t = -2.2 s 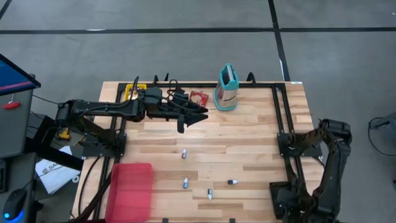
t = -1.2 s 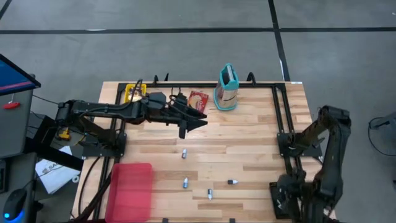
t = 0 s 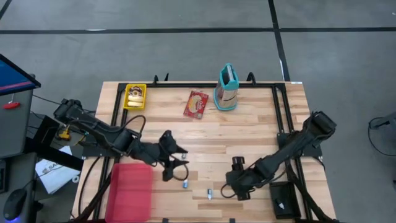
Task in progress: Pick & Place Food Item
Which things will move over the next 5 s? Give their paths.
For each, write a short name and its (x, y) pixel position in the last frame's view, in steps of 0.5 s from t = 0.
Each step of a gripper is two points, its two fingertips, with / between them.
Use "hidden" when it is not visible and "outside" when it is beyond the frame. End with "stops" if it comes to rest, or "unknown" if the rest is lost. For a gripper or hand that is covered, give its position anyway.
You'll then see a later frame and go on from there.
robot's right gripper: (232, 187)/(230, 176) (232, 189)/(232, 179) (233, 186)/(233, 181) (233, 185)/(233, 182) (238, 185)/(238, 183) (254, 189)/(255, 186) (244, 190)/(246, 181) (242, 191)/(245, 181) (240, 188)/(242, 180) (239, 187)/(239, 185) (247, 193)/(248, 191)

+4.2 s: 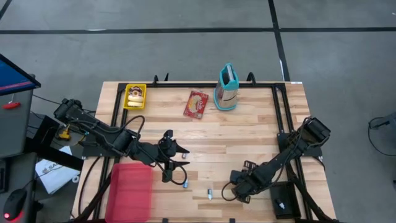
robot's left gripper: (190, 153)/(190, 163) (190, 153)/(190, 163) (189, 153)/(190, 162) (191, 148)/(191, 158) (191, 147)/(192, 156) (189, 147)/(190, 156) (187, 147)/(188, 156) (187, 147)/(188, 156) (179, 141)/(180, 151) (167, 135)/(166, 145) (165, 137)/(164, 147)
robot's right gripper: (240, 187)/(241, 181) (238, 190)/(238, 188) (265, 195)/(266, 193) (287, 201)/(289, 200) (284, 203)/(289, 197) (238, 194)/(242, 189) (214, 192)/(220, 191) (208, 201)/(218, 199) (200, 199)/(210, 200) (204, 194)/(214, 195) (206, 197)/(211, 198)

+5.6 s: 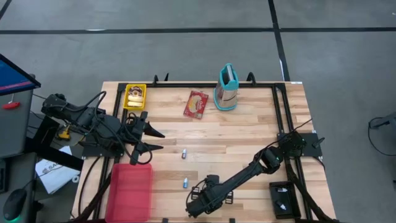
robot's right gripper: (211, 195)/(212, 195) (213, 198)/(213, 198) (219, 196)/(219, 196) (212, 188)/(216, 188) (205, 177)/(215, 177) (205, 181)/(215, 181) (203, 183)/(213, 183) (203, 179)/(213, 179) (204, 176)/(214, 174) (203, 176)/(210, 174) (204, 177)/(207, 176)

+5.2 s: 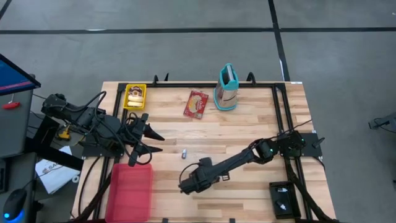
robot's left gripper: (165, 140)/(163, 150) (165, 140)/(163, 150) (167, 138)/(165, 148) (179, 140)/(178, 150) (187, 145)/(186, 154) (187, 144)/(187, 153) (187, 144)/(187, 153) (182, 154)/(180, 164) (161, 153)/(159, 163) (157, 155)/(155, 165) (154, 161)/(152, 171)
robot's right gripper: (210, 177)/(213, 176) (224, 195)/(227, 195) (247, 217)/(250, 216) (281, 194)/(284, 193) (289, 198)/(291, 197) (285, 198)/(290, 196) (273, 189)/(281, 185) (215, 169)/(221, 168) (184, 167)/(190, 166) (180, 175)/(188, 174) (182, 181)/(189, 181)

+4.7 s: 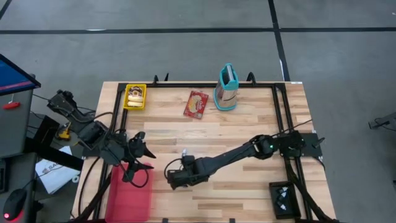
robot's left gripper: (156, 158)/(154, 168) (154, 161)/(151, 171) (153, 161)/(150, 171) (152, 163)/(147, 173) (152, 164)/(146, 174) (151, 165)/(145, 175) (150, 163)/(146, 173) (171, 178)/(167, 188) (178, 185)/(177, 187) (179, 186)/(177, 190) (184, 183)/(177, 188)
robot's right gripper: (178, 179)/(186, 179) (183, 181)/(190, 181) (183, 179)/(191, 179) (185, 181)/(192, 181) (185, 179)/(192, 179) (188, 182)/(195, 181) (195, 190)/(203, 188) (221, 203)/(229, 201) (226, 207)/(234, 206) stops

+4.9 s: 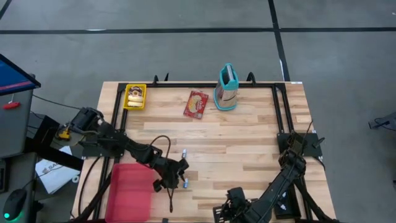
robot's left gripper: (185, 181)/(178, 187) (186, 189)/(180, 193) (189, 188)/(183, 192) (187, 188)/(181, 191) (191, 184)/(185, 186) (195, 182)/(190, 184) (194, 179)/(189, 182) (193, 178)/(189, 181) (193, 178)/(190, 180) (188, 188)/(186, 189) (184, 189)/(182, 190)
robot's right gripper: (226, 207)/(234, 205) (225, 205)/(233, 204) (223, 204)/(232, 202) (223, 204)/(231, 203) (223, 203)/(232, 202) (223, 203)/(231, 202) (223, 204)/(231, 203) (222, 204)/(231, 203) (222, 205)/(230, 204) (199, 203)/(205, 199) (189, 197)/(193, 188)

